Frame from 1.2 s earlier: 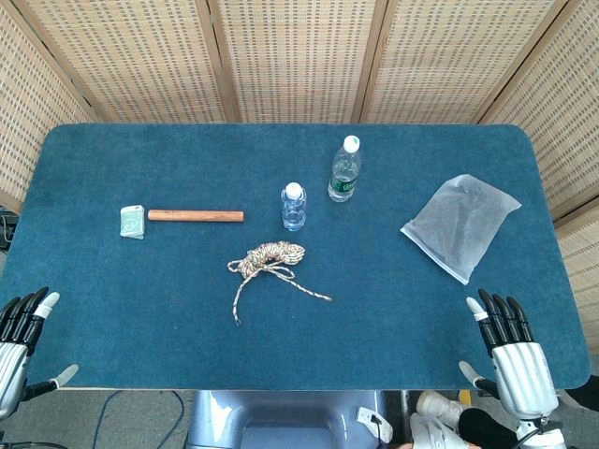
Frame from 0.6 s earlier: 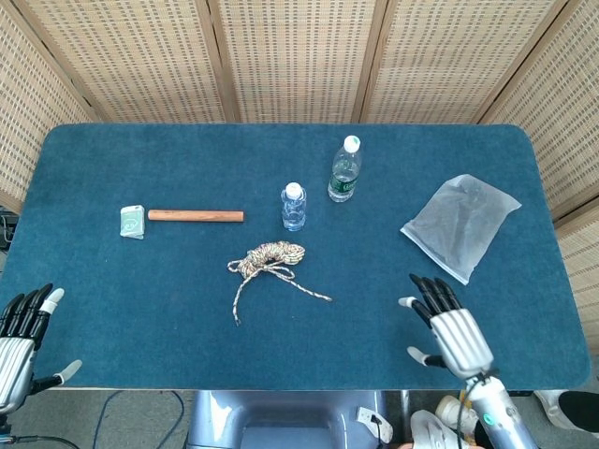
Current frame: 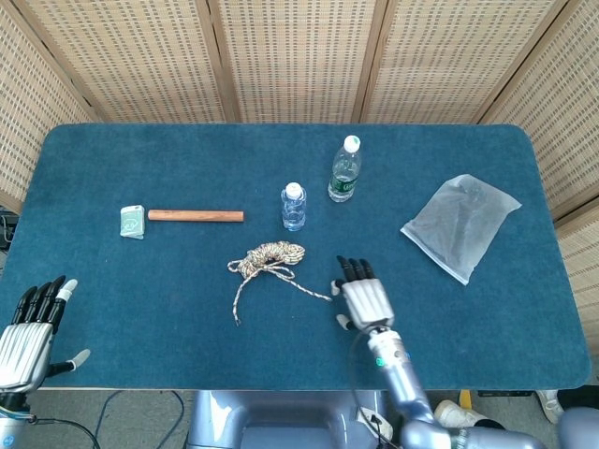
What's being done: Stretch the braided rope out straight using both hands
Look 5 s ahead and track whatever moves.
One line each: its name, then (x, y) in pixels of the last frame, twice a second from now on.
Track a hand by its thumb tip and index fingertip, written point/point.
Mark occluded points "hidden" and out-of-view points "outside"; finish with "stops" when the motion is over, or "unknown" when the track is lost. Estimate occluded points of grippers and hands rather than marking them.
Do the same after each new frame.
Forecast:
left robot hand: (88, 352)/(75, 282) (88, 350)/(74, 280) (87, 348)/(73, 279) (87, 348)/(74, 279) (99, 342)/(93, 275) (149, 320)/(158, 276) (215, 302)/(223, 295) (233, 309)/(240, 300) (236, 316)/(248, 305) (240, 318)/(252, 309) (241, 318)/(252, 310)
right robot hand: (339, 317)/(334, 291) (326, 307)/(321, 287) (325, 304)/(321, 289) (325, 301)/(322, 293) (324, 300)/(321, 292) stops

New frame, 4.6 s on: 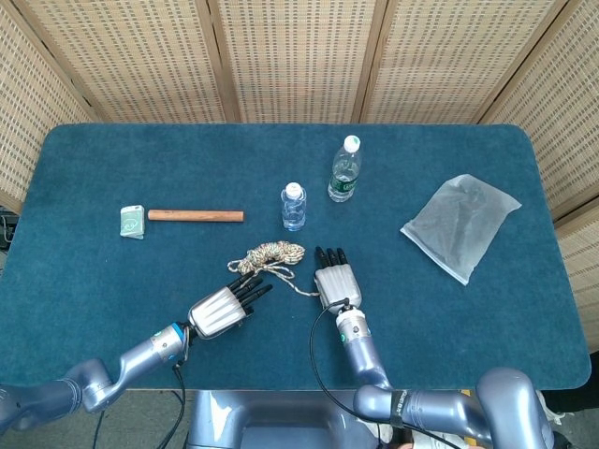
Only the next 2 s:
left robot hand: (241, 318)/(252, 311) (241, 318)/(252, 310) (210, 295)/(218, 288) (154, 270)/(162, 262) (124, 262)/(131, 253)
right robot hand: (322, 297)/(318, 289) (322, 297)/(318, 289) (336, 284)/(333, 277) (367, 271)/(364, 264) (389, 268)/(386, 260)

